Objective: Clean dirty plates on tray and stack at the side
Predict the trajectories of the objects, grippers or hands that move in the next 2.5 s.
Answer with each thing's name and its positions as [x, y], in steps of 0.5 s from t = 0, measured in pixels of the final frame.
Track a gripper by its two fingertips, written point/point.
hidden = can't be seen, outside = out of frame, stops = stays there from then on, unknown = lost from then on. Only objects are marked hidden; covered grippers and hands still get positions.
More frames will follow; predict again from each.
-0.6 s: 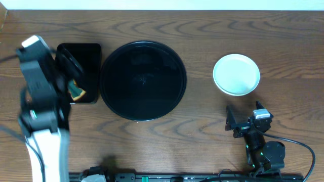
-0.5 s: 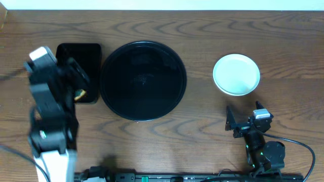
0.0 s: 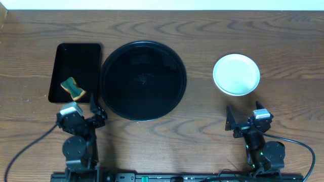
robot's left gripper: [72, 102]/[93, 95] [78, 107]/[99, 102] stops

